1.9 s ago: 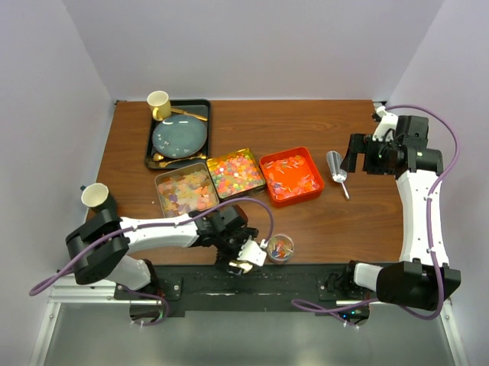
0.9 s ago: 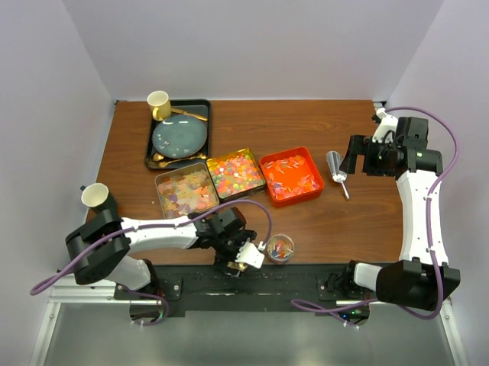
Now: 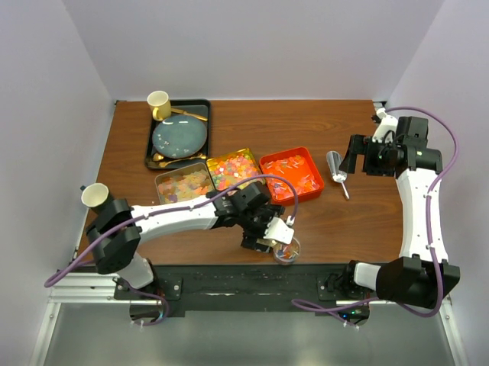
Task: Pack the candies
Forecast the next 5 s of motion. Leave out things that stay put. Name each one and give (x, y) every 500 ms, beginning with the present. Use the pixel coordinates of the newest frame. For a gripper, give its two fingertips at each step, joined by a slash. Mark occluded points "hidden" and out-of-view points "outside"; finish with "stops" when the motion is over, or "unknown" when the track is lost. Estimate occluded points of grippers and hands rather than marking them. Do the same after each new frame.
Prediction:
gold jar lid: (267, 237) (283, 244) (290, 246) (290, 246) (289, 245) (290, 245) (293, 244) (290, 243) (284, 236) (279, 230) (279, 229)
glass candy jar: (287, 250) (287, 250) (288, 250) (289, 250) (289, 248) (289, 248) (291, 247) (289, 246) (283, 239) (279, 234) (279, 233)
robot's left gripper: (273, 223)/(264, 248) (288, 233)/(276, 257) (296, 236)/(285, 260) (290, 231)/(280, 257) (259, 233)/(260, 261) (272, 228)/(278, 255) (284, 235)/(288, 261) (290, 236)/(294, 260) (277, 224)/(284, 247) stops
robot's right gripper: (341, 167)/(367, 169) (340, 167)/(367, 169) (339, 167)/(365, 168) (339, 168)/(364, 170) (334, 177)/(357, 169) (332, 198)/(350, 184) (332, 209)/(347, 193) (323, 245)/(322, 219) (292, 244)/(287, 219) (281, 237)/(279, 212) (284, 241)/(280, 217)

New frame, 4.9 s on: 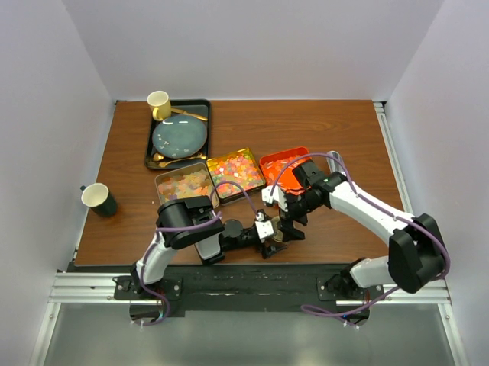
robot's right gripper: (282, 240)/(280, 216) (295, 247)/(290, 221) (301, 245)/(298, 219) (287, 232)/(284, 208) (284, 234)/(279, 211) (288, 240)/(283, 216) (308, 263)/(302, 240) (300, 242)/(296, 216) (289, 233)/(285, 209) (288, 233)/(284, 210) (294, 238)/(289, 213)

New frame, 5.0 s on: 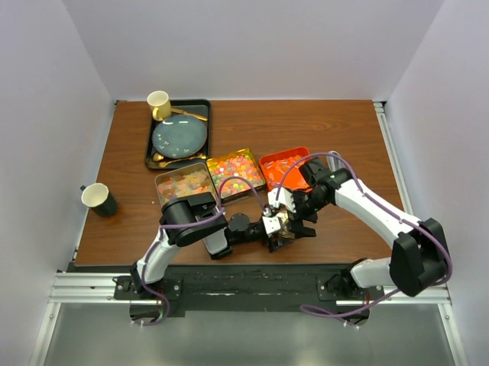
robot's right gripper: (295, 238)/(290, 213) (310, 255)/(305, 230) (298, 232)/(295, 207) (289, 231)/(285, 208) (289, 234)/(284, 211) (300, 240)/(295, 214) (309, 247)/(305, 222) (299, 231)/(293, 206) (295, 232)/(284, 208) (294, 234)/(282, 211) (291, 234)/(284, 211)

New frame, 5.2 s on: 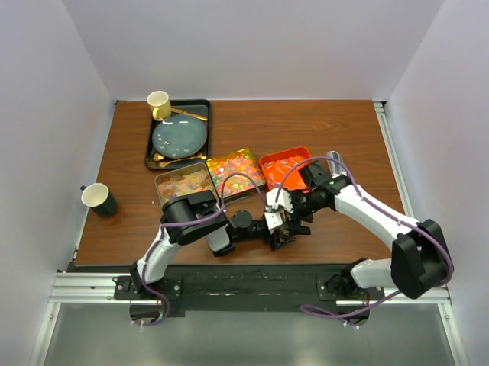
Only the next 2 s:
robot's left gripper: (287, 216)/(294, 238) (282, 216)/(288, 241) (258, 224)/(265, 249) (242, 178)/(255, 201) (219, 138)/(237, 159)
robot's right gripper: (289, 234)/(285, 211) (289, 235)/(287, 212) (292, 239)/(292, 213) (310, 183)/(331, 169) (342, 173)/(374, 170)

